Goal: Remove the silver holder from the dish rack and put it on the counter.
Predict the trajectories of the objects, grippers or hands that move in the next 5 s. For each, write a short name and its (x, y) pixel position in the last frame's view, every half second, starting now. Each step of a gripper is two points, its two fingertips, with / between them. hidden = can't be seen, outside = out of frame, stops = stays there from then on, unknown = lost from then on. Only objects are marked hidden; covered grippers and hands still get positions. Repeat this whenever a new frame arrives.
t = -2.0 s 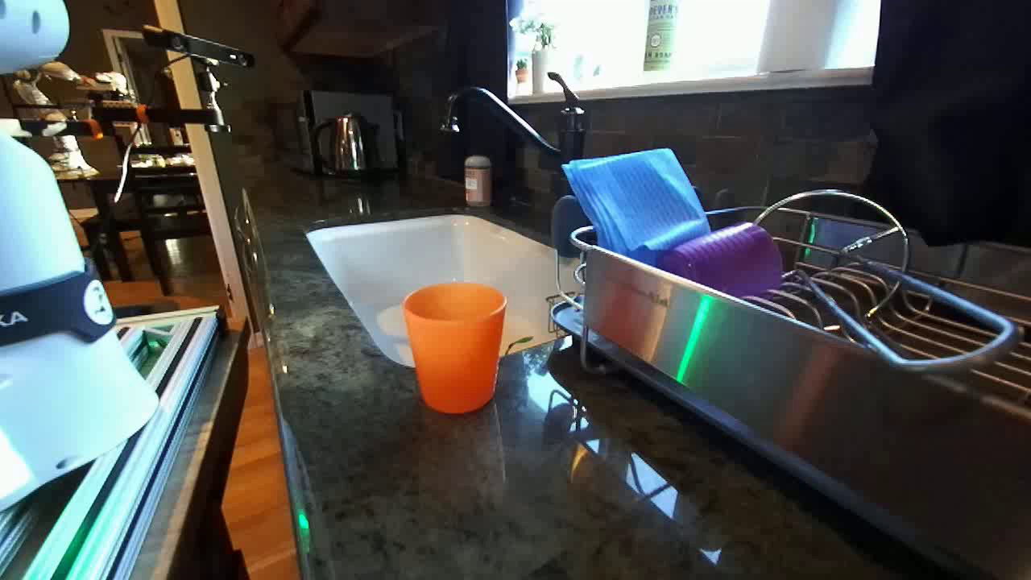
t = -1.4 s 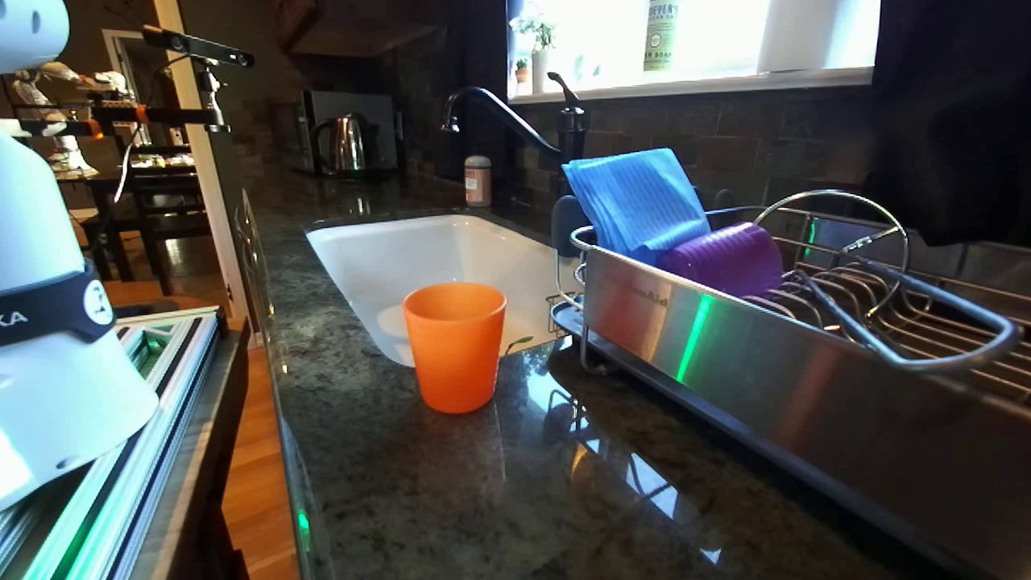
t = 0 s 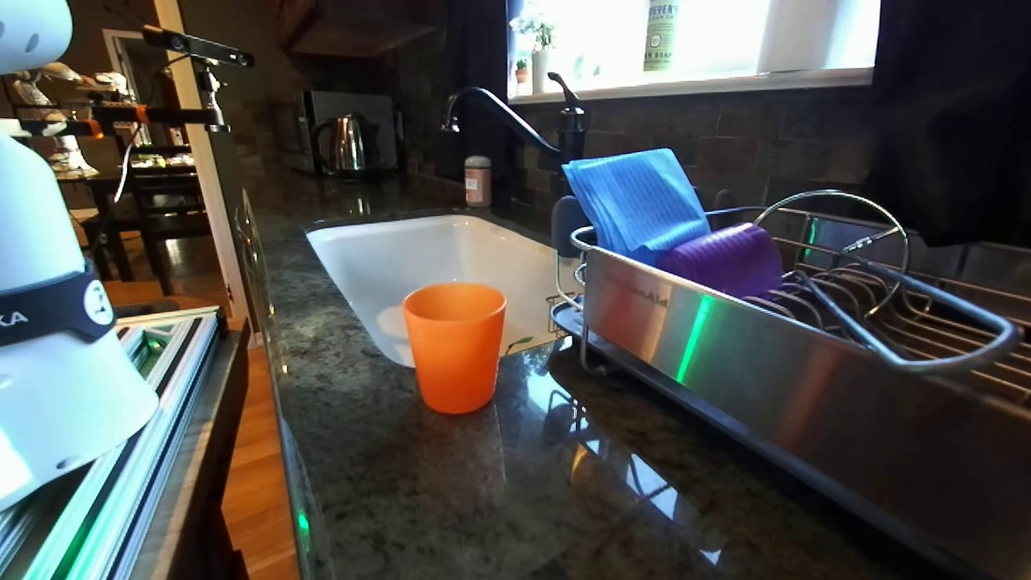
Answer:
black robot gripper: outside outside outside outside outside outside (954, 79)/(1029, 185) (915, 127)/(1029, 234) (888, 122)/(1029, 242) (806, 142)/(1022, 272) (764, 170)/(990, 310)

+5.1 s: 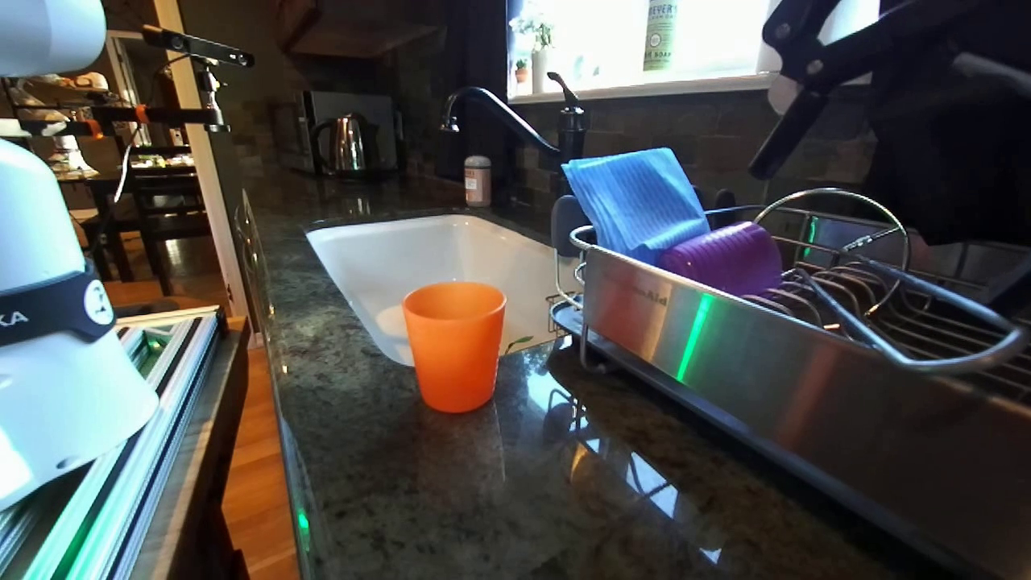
silver wire holder: (881, 287) (878, 285) (874, 283) (871, 278) (869, 259) (886, 220) (897, 164) (872, 97) (814, 63) (713, 73) (611, 83)
black robot gripper: (759, 174)/(986, 316) (759, 195)/(974, 332) (760, 215)/(963, 348) (769, 238)/(937, 352) (811, 267)/(851, 310) (817, 266)/(846, 284) outside outside outside outside outside

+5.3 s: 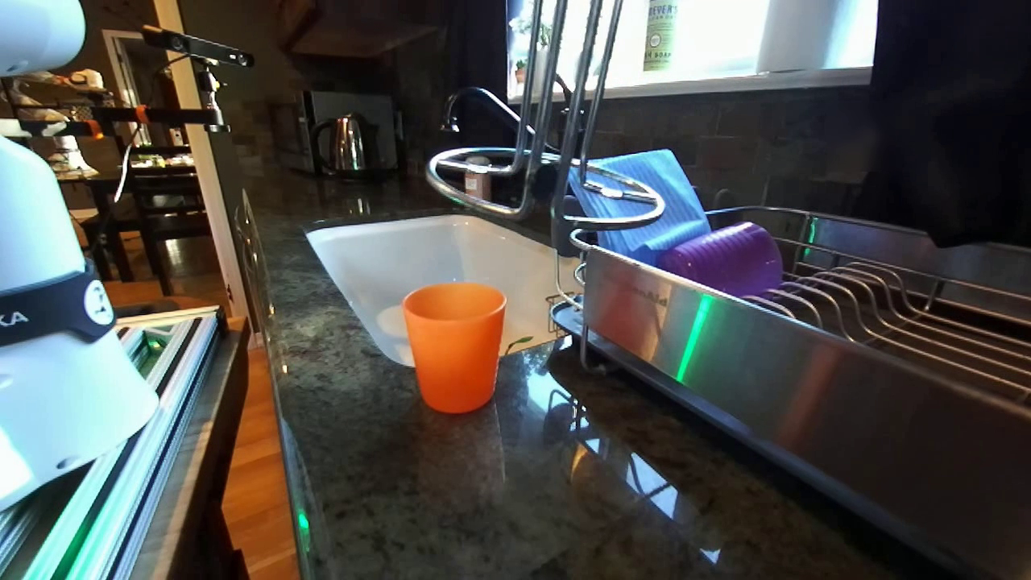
silver wire holder: (557, 89) (501, 106) (444, 122) (425, 157) (506, 234) (550, 266) (528, 273) (482, 293) (452, 319) (433, 334) (446, 345)

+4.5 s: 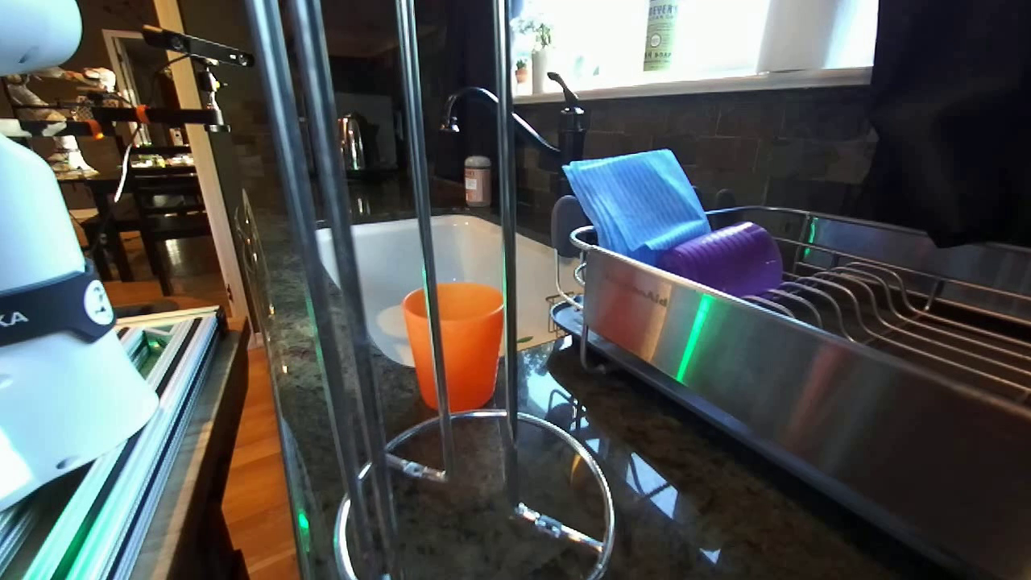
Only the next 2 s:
silver wire holder: (433, 333) (440, 345) (522, 346) (579, 338) (557, 335)

